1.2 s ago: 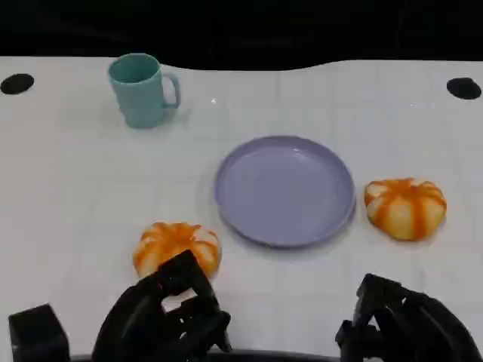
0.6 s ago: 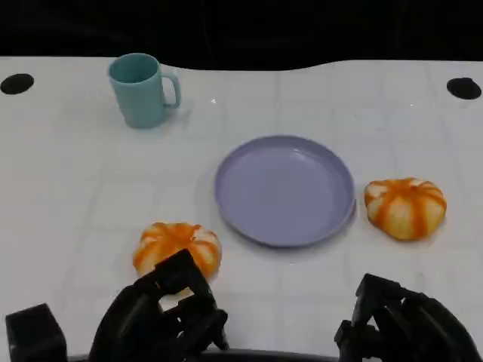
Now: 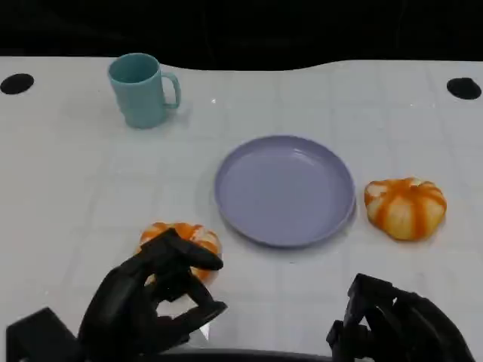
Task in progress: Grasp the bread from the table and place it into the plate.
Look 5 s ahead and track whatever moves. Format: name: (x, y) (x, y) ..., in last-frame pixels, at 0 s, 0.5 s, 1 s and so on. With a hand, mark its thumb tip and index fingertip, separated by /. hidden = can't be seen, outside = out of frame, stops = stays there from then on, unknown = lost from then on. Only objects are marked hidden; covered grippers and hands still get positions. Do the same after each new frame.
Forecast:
orange striped bread: (177, 257) (177, 257) (177, 257) (177, 257) (178, 252) (179, 240) (178, 230) (174, 211) (186, 194) (222, 194) (259, 194)
left robot hand: (224, 305)/(222, 265) (204, 303)/(212, 210) (196, 293)/(215, 198) (188, 295)/(203, 223) (187, 286)/(200, 227) (195, 272)/(203, 223) (196, 261)/(202, 220) (192, 243)/(195, 204) (200, 226)/(207, 186) (225, 225)/(245, 184) (250, 224)/(282, 182)

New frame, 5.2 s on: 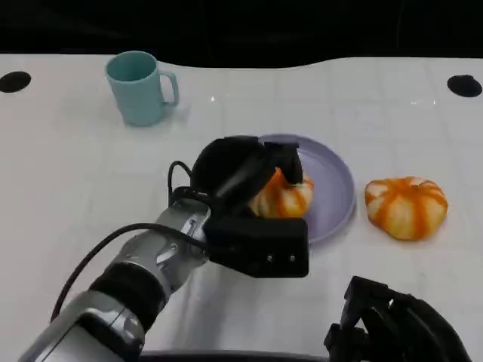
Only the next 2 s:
orange striped bread: (273, 194) (271, 200) (269, 205) stops
left robot hand: (260, 223)/(297, 181) (259, 216)/(294, 150) (256, 218)/(285, 139) (244, 258)/(255, 207) (234, 290)/(231, 261)

